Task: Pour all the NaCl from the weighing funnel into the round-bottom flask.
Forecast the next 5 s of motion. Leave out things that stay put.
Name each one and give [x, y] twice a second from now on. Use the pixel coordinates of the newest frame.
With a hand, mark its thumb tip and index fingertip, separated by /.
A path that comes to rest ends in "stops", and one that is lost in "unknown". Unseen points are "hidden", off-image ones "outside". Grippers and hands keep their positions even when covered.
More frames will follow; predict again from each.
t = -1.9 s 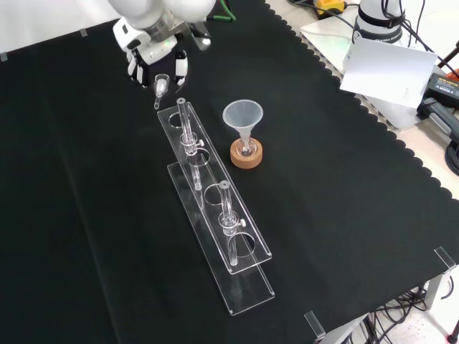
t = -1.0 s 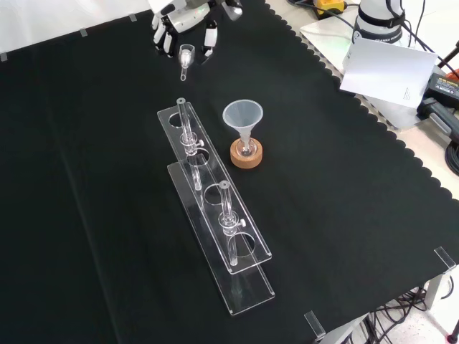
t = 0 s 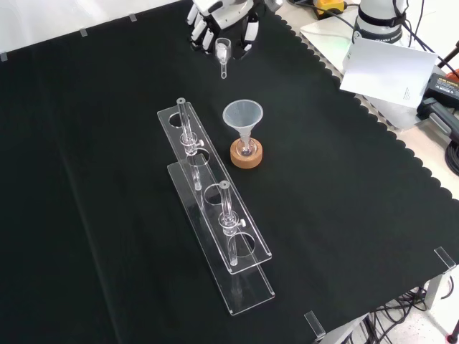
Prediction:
glass weighing funnel: [223, 54] [232, 63] [236, 70] [233, 74] [233, 73] [230, 72] [235, 77] [236, 78] [238, 80] [238, 82] [239, 85]
white five-fingered robot hand: [242, 55]/[207, 52] [250, 63]/[216, 61] [252, 70]/[219, 70] [250, 74]/[217, 74] [250, 73]/[216, 73] [247, 70]/[214, 71] [251, 75]/[218, 77] [252, 76]/[219, 79] [253, 77]/[220, 82] [253, 78]/[220, 84] [253, 80]/[220, 87]

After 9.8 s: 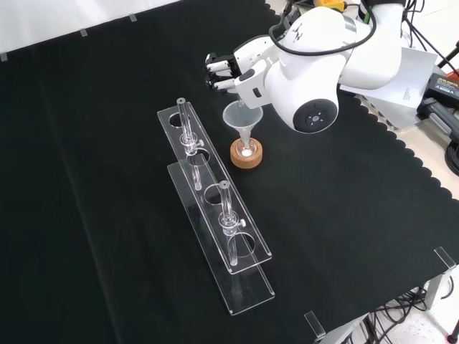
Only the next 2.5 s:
glass weighing funnel: [239, 91] [237, 88] [235, 85] [230, 77] [223, 65] [217, 57]
white five-fingered robot hand: [251, 84]/[223, 92] [250, 81]/[221, 89] [248, 79]/[218, 86] [246, 72]/[214, 78] [242, 61]/[207, 64] [237, 53]/[200, 54]

